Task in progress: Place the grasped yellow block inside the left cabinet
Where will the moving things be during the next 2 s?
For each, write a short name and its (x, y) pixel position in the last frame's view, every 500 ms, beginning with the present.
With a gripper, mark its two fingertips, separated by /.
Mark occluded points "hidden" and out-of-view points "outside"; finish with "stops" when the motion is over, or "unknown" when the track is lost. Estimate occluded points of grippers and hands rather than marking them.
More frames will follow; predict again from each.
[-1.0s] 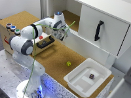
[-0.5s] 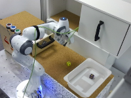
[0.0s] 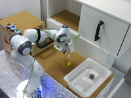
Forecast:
gripper: (69, 53)/(64, 50) (69, 60)/(65, 57) (71, 63)/(67, 59) (71, 63)/(67, 59) (70, 63)/(68, 60)

